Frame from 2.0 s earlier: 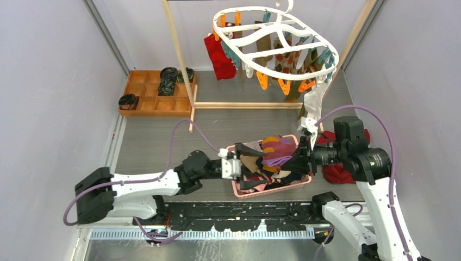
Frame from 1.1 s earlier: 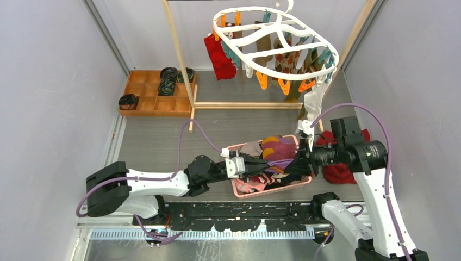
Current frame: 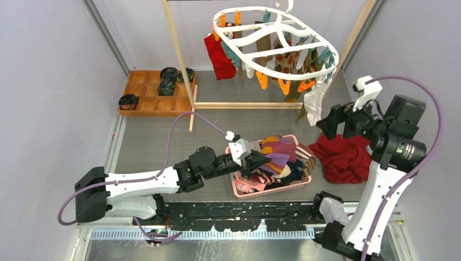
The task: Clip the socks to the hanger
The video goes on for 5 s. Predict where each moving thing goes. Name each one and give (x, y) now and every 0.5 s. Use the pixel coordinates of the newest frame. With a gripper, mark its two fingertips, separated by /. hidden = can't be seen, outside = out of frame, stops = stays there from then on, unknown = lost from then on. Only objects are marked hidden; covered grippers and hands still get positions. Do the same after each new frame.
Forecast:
purple and orange striped sock: (279, 155) (278, 153) (279, 152) (279, 152) (279, 152) (279, 152) (279, 151) (281, 149) (285, 145) (290, 138) (295, 130)
robot's left gripper: (270, 157)/(271, 158) (265, 151)/(265, 152) (269, 150)/(269, 151) (271, 150)/(271, 150) (272, 149)/(272, 150) (272, 149)/(273, 149) (274, 148)/(274, 149) (275, 148)/(275, 149) (286, 126)/(287, 126) (287, 108)/(287, 109) (298, 105)/(298, 106)
robot's right gripper: (318, 122)/(339, 115) (326, 93)/(343, 90) (323, 90)/(338, 88) (316, 89)/(332, 86) (313, 84)/(328, 81) (312, 80)/(327, 77) (313, 79)/(325, 77) (317, 78)/(321, 77) stops

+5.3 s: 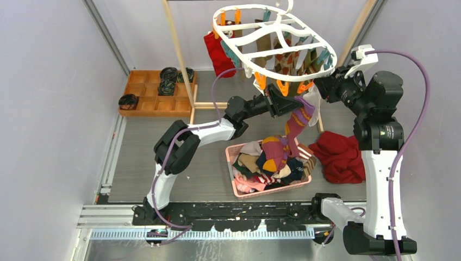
purple and orange striped sock: (298, 125) (304, 121) (304, 120) (305, 117) (305, 116) (305, 115) (304, 114) (302, 113) stops
robot's left gripper: (302, 102)/(302, 103) (305, 97)/(305, 98) (306, 98)/(306, 98) (306, 95)/(306, 95) (306, 92)/(306, 92) (306, 90)/(306, 90) (306, 88)/(306, 88) (306, 88)/(306, 88) (305, 87)/(306, 87) (283, 100)/(286, 99) (253, 118)/(260, 122)
robot's right gripper: (316, 79)/(319, 79) (315, 80)/(318, 79) (315, 80)/(317, 79) (315, 80)/(317, 79) (315, 81)/(317, 80) (315, 81)/(317, 80) (315, 82)/(318, 81) (312, 84)/(321, 81) (308, 90)/(331, 83) (309, 114)/(333, 105) (301, 135)/(322, 125)

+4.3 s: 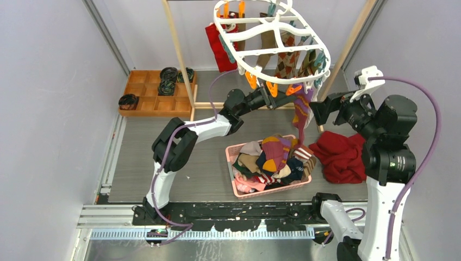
purple and orange striped sock: (275, 152) (275, 152) (275, 152) (275, 152) (275, 152) (275, 151) (274, 147) (273, 143) (272, 138) stops
robot's left gripper: (294, 96)/(296, 96) (266, 106)/(271, 108) (237, 145)/(247, 154) (241, 172)/(252, 186) (269, 159)/(281, 175) (280, 154)/(286, 162) (277, 158)/(281, 163) (278, 157)/(278, 158) (266, 129)/(267, 129) (269, 127)/(270, 127) (275, 124)/(276, 124)
robot's right gripper: (311, 102)/(336, 94) (303, 129)/(325, 118) (298, 144)/(317, 137) (298, 146)/(317, 140) (301, 146)/(321, 140) (301, 146)/(322, 140) (302, 146)/(322, 140) (301, 146)/(322, 140) (298, 147)/(316, 140) (289, 163)/(298, 143) (280, 161)/(284, 144)

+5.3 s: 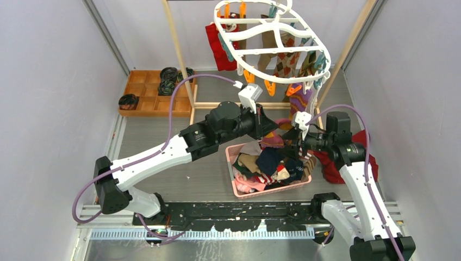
purple and orange striped sock: (274, 136) (272, 140) (272, 146) (272, 148) (273, 146) (272, 146) (264, 143) (267, 137) (274, 136) (280, 136) (282, 136)
robot's left gripper: (276, 124)/(277, 124) (268, 126)/(268, 126) (247, 126)/(259, 128) (242, 157)/(248, 169) (258, 159)/(262, 175) (270, 159)/(270, 160) (261, 152)/(261, 152) (261, 133)/(262, 132) (274, 135)/(274, 134) (281, 135)/(281, 134) (282, 132)/(282, 131)
robot's right gripper: (277, 151)/(280, 138) (275, 155)/(276, 154) (276, 150)/(276, 150) (277, 152)/(277, 151) (278, 150)/(278, 150) (278, 150)/(278, 150) (281, 154)/(286, 139) (284, 166)/(286, 141) (284, 160)/(286, 137) (286, 146)/(286, 140) (285, 146)/(285, 146)

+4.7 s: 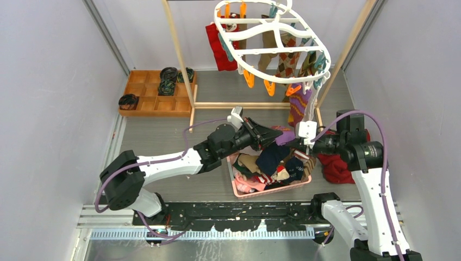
purple and orange striped sock: (282, 136) (282, 136) (283, 138) (283, 138) (278, 138) (274, 138) stops
robot's left gripper: (282, 133)/(282, 132) (280, 132)/(280, 132) (282, 135)/(282, 134) (283, 134)/(283, 134) (280, 138)/(281, 132) (249, 146)/(253, 159) (255, 145)/(259, 169) (272, 140)/(274, 155) (278, 148)/(279, 158) (280, 144)/(280, 144) (274, 139)/(275, 140)
robot's right gripper: (286, 144)/(286, 144) (286, 154)/(287, 143) (288, 148)/(290, 132) (288, 142)/(290, 134) (288, 140)/(288, 140) (286, 146)/(286, 146) (285, 149)/(285, 149) (285, 149)/(285, 148) (285, 149)/(285, 148) (285, 149)/(285, 147) (284, 146)/(287, 133)

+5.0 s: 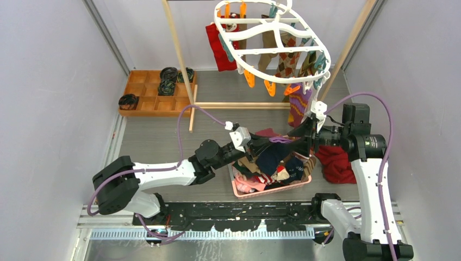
purple and orange striped sock: (272, 137) (273, 136) (274, 135) (278, 133) (286, 126) stops
robot's left gripper: (274, 139)/(275, 140) (274, 138)/(275, 139) (274, 137)/(276, 140) (260, 116)/(274, 138) (270, 108)/(288, 127) (281, 101)/(302, 118) (283, 87)/(303, 102) (287, 85)/(304, 97) (284, 94)/(300, 106) (285, 90)/(302, 103) (294, 89)/(309, 101)
robot's right gripper: (284, 146)/(287, 134) (283, 143)/(285, 128) (283, 136)/(283, 135) (290, 125)/(291, 124) (293, 117)/(293, 117) stops

